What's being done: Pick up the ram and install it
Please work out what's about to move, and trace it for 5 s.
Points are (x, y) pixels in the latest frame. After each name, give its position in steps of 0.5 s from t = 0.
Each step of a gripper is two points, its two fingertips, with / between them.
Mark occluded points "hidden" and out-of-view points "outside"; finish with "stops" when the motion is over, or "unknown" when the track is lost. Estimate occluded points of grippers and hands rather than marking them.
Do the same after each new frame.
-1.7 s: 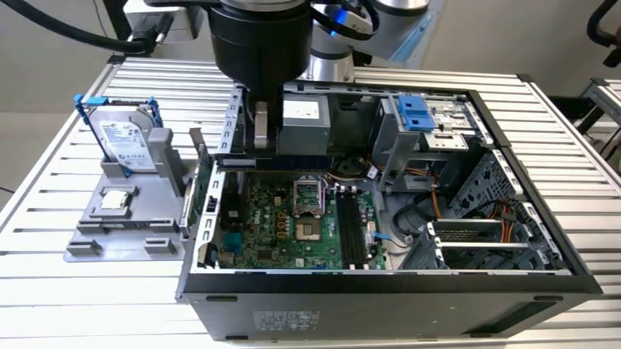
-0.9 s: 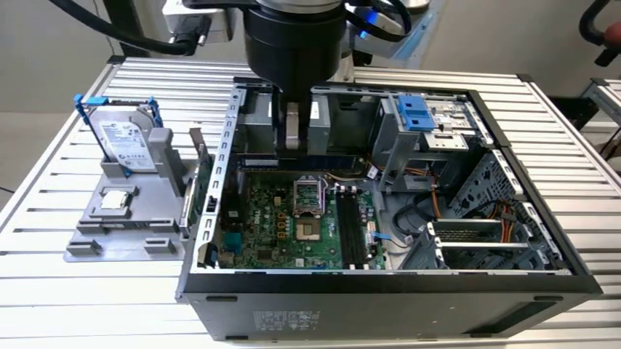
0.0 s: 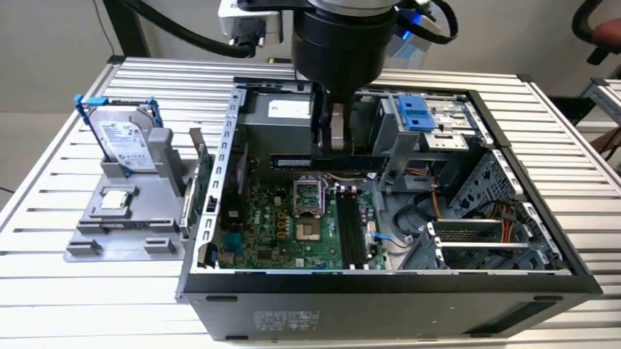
RAM stick: (327, 163) (340, 163) (354, 164) (367, 164) (378, 164) (387, 164) (391, 163) (394, 163) (397, 160) (399, 157) (400, 155)
gripper: (320, 163)/(320, 163) (338, 163)/(338, 163) (356, 164)/(356, 164) (363, 164)/(363, 164) (366, 164)/(366, 164) (376, 164)/(376, 164) (382, 164)/(382, 164) (382, 164)/(382, 164) (385, 162)/(385, 162) (386, 158)/(386, 158) (387, 155)/(387, 155)

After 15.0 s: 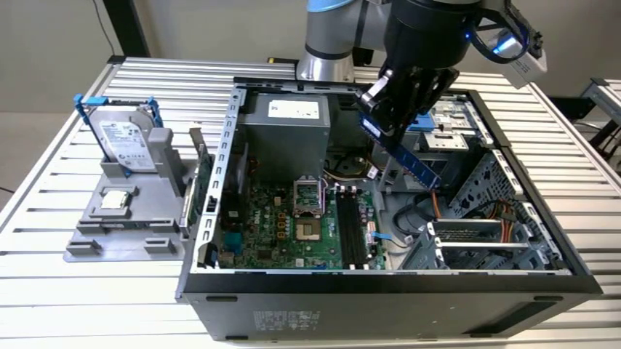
RAM stick: (397, 149) (396, 150) (395, 150) (394, 151) (394, 152) (393, 152) (392, 153) (394, 154) (397, 157) (397, 160) (396, 162)
gripper: (388, 144)/(388, 144) (389, 144)/(389, 144) (389, 145)/(389, 145) (389, 145)/(389, 145) (389, 146)/(389, 146) (390, 147)/(390, 147) (390, 147)/(390, 147) (391, 148)/(391, 148) (396, 151)/(396, 151) (395, 156)/(395, 156) (394, 159)/(394, 159)

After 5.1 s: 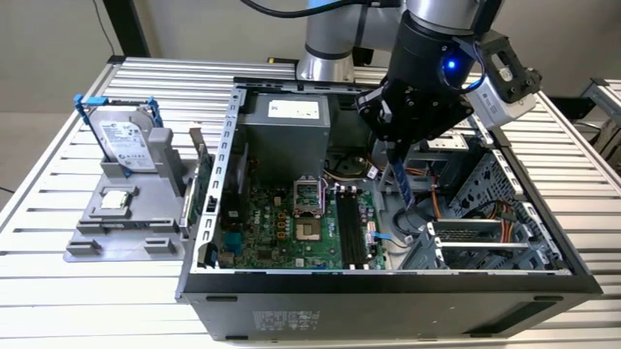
RAM stick: (396, 163) (396, 164) (395, 165) (394, 168) (392, 172) (391, 176) (388, 180) (385, 184) (382, 187) (379, 191) (376, 194)
gripper: (394, 159)/(394, 159) (394, 159)/(394, 159) (394, 159)/(394, 159) (393, 162)/(393, 162) (391, 167)/(391, 167) (389, 171)/(389, 171) (387, 176)/(387, 176) (381, 179)/(381, 179) (378, 181)/(378, 181) (377, 185)/(377, 185) (375, 189)/(375, 189)

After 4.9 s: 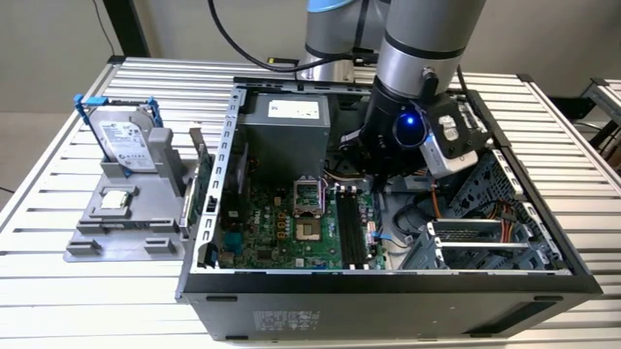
RAM stick: (376, 194) (375, 197) (374, 199) (372, 202) (370, 204) (369, 206) (367, 208) (366, 211) stops
gripper: (375, 188)/(375, 188) (374, 192)/(374, 192) (372, 194)/(372, 194) (370, 197)/(370, 197) (369, 200)/(369, 200) (368, 201)/(368, 201) (366, 203)/(366, 203) (364, 205)/(364, 205) (363, 208)/(363, 208) stops

